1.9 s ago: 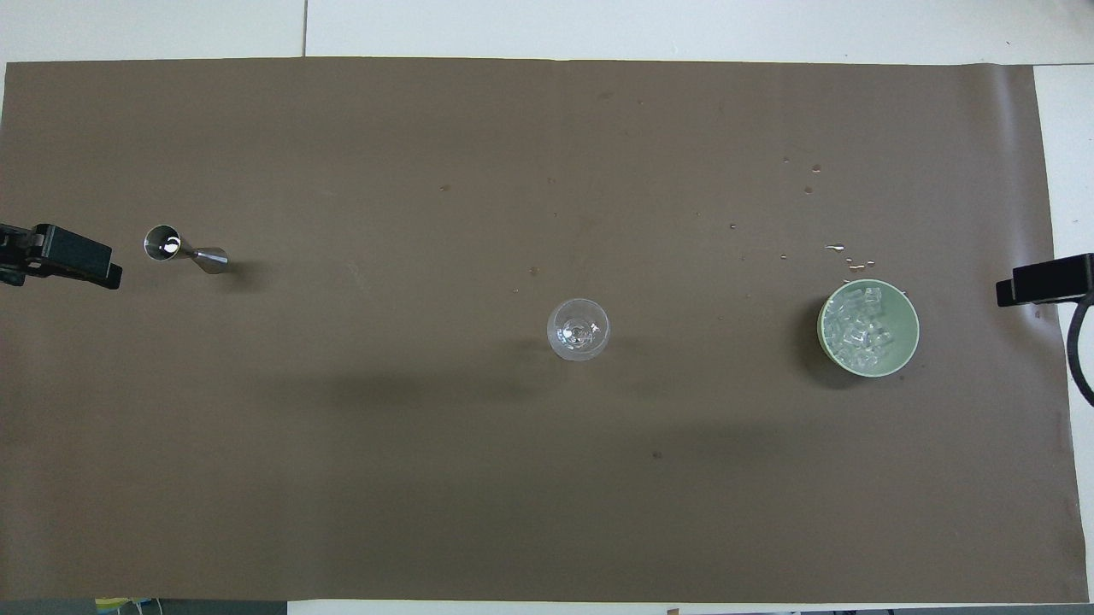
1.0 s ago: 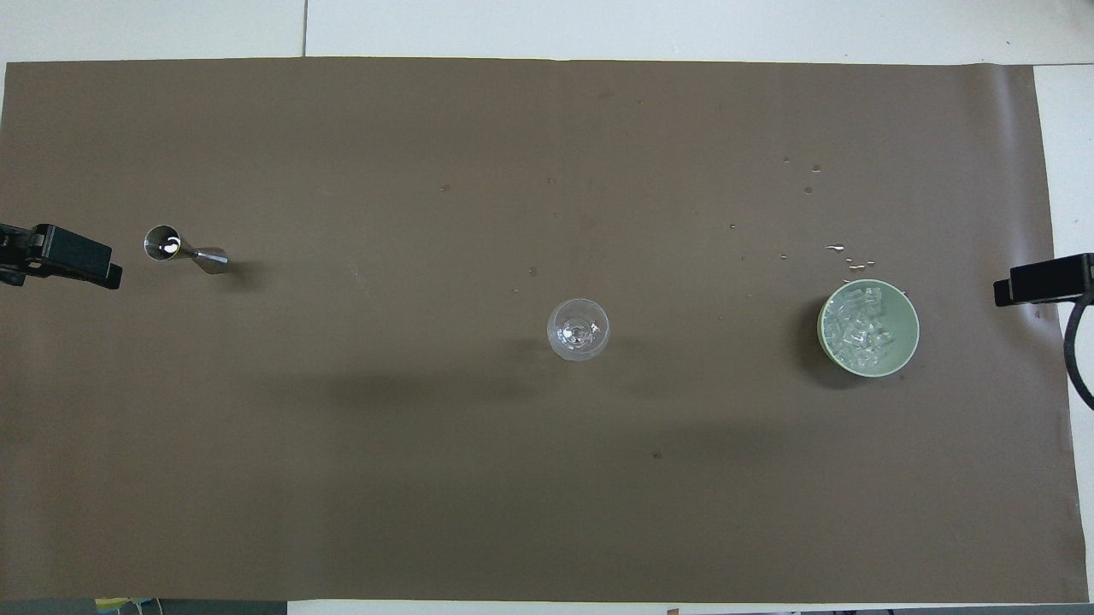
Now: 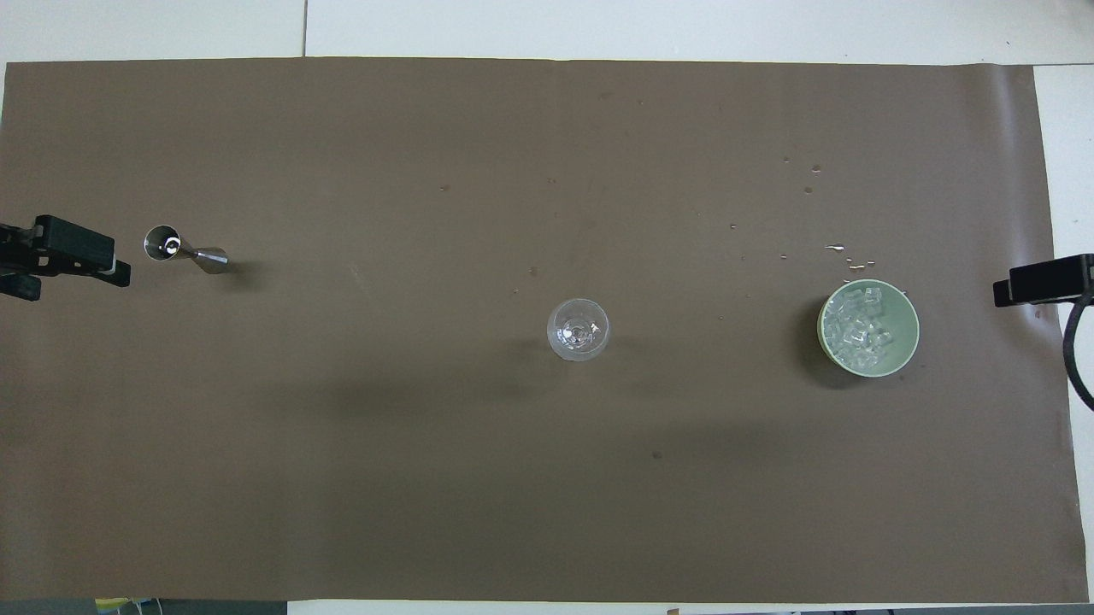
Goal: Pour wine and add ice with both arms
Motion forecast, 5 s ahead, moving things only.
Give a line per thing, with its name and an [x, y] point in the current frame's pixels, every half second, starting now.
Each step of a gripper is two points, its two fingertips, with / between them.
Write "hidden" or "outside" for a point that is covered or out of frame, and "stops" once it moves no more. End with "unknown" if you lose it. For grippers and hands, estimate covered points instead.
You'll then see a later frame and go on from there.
steel jigger: [185, 251] [185, 251] [185, 251] [185, 251] [185, 251] [185, 251] [185, 251] [185, 251] [185, 251] [183, 247] [172, 229]
robot's left gripper: [120, 276]/[35, 289] [129, 233]/[78, 294] [96, 161]/[78, 235] [86, 174]/[83, 242] [125, 203]/[133, 263] [161, 224]/[170, 283] [171, 220]/[189, 276] [179, 227]/[200, 280] [178, 222]/[200, 273] [196, 240]/[202, 253] [185, 220]/[191, 234]
robot's right gripper: outside/[1006, 293] outside/[1006, 293] outside/[1006, 293] outside/[1006, 293] outside/[1002, 298] [1024, 304]/[939, 305] [951, 313]/[884, 318] [912, 319]/[858, 323] [890, 332]/[842, 336] [886, 334]/[843, 337] [879, 334]/[845, 337]

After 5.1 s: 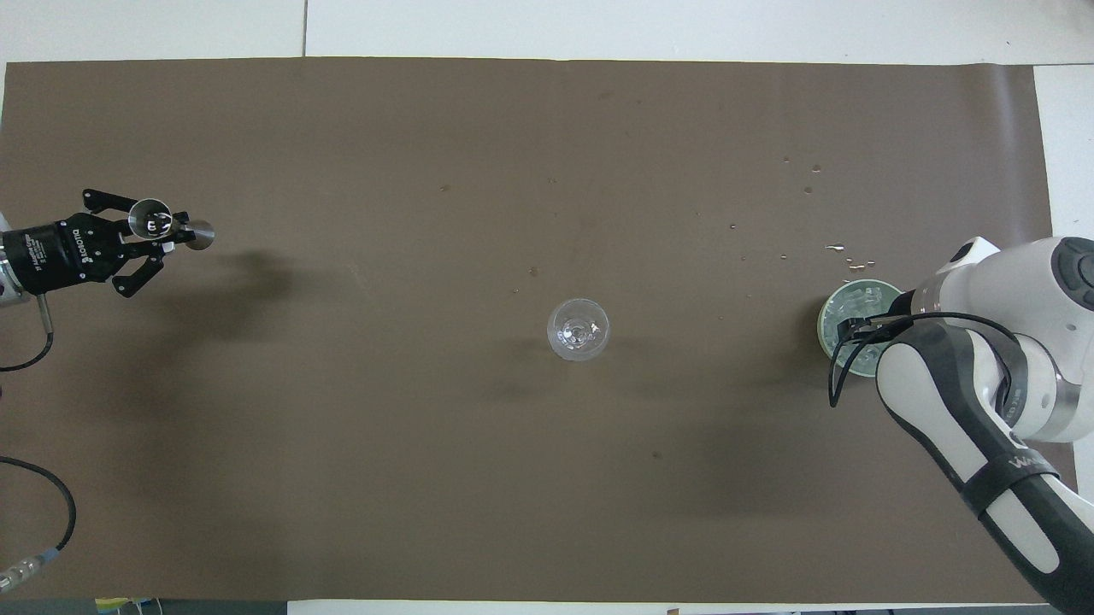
steel jigger: [169, 226] [277, 246] [401, 273] [497, 299] [535, 312] [544, 322] [546, 323] [546, 321] [544, 319] hidden hidden
robot's left gripper: [186, 217]/[192, 232] [283, 230]/[284, 247] [409, 277]/[407, 295] [498, 302]/[497, 319] [514, 306]/[514, 323] [518, 312]/[517, 329] [517, 305]/[515, 322] [518, 301]/[515, 318] [509, 292]/[505, 309] [526, 298]/[521, 313] [536, 303]/[531, 319]
robot's right gripper: [879, 334]/[845, 337] [874, 335]/[848, 337] [869, 335]/[851, 337] [869, 333]/[851, 335] [881, 319]/[862, 321] [903, 292]/[883, 295] [899, 276]/[877, 280] [883, 283]/[858, 287] [891, 281]/[865, 285] stops

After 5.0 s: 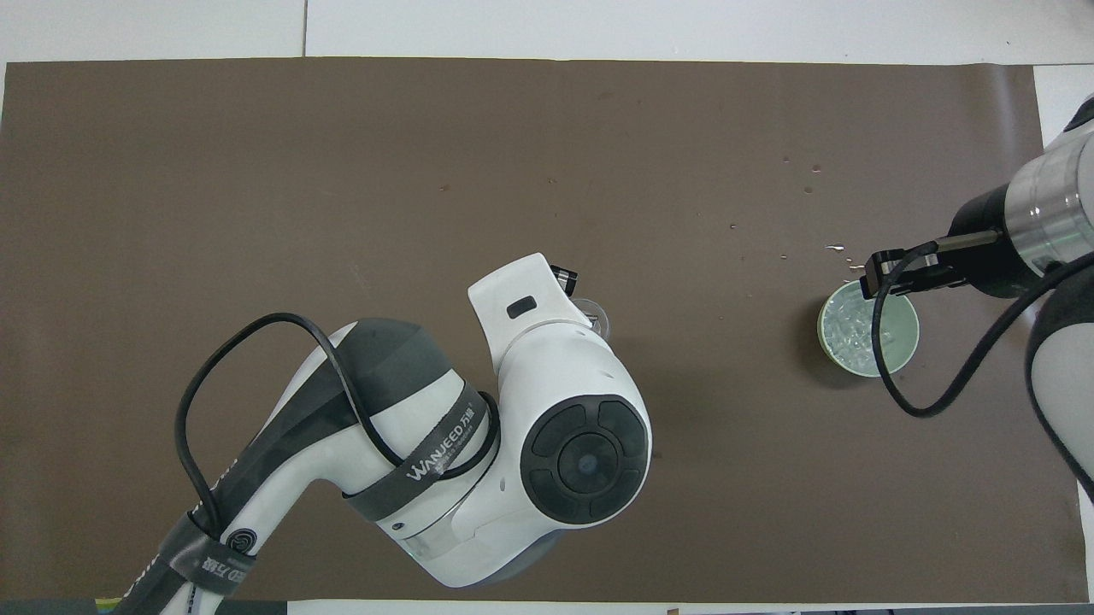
steel jigger: hidden [555, 312] [438, 234] [311, 206] [214, 224] [190, 234] [203, 244] [210, 250] stops
robot's left gripper: [538, 304]/[532, 320] [525, 294]/[523, 312] [439, 230]/[440, 248] [302, 205]/[305, 222] [228, 222]/[232, 237] [206, 232]/[210, 245] [223, 240]/[228, 252] [200, 232]/[216, 287] [156, 246]/[151, 308] [104, 230]/[73, 286] [76, 221]/[16, 264]
robot's right gripper: [895, 284]/[869, 288] [876, 288]/[850, 291] [752, 292]/[725, 291] [602, 319]/[577, 318] [603, 315]/[580, 314] [600, 324]/[577, 323] [616, 318]/[558, 315] [735, 264]/[648, 255] [932, 272]/[836, 267] [1080, 292]/[973, 290] outside/[1037, 305]

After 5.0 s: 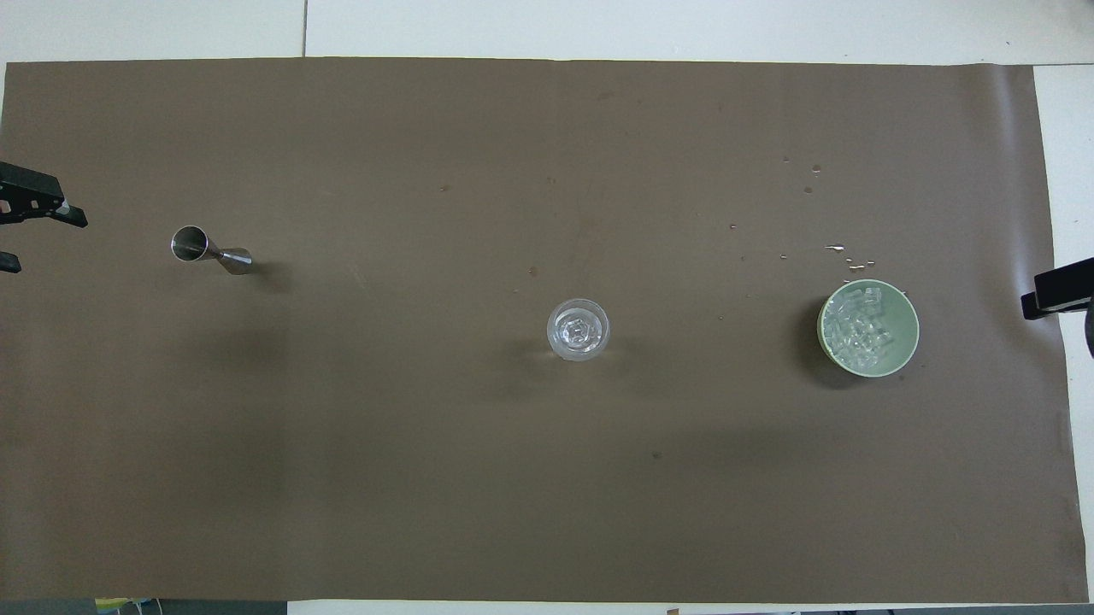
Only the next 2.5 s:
robot's left gripper: [76, 220]/[15, 263] [111, 226]/[28, 245] [121, 270]/[29, 282] [128, 275]/[36, 284] [118, 281]/[22, 286] [109, 284]/[13, 290]

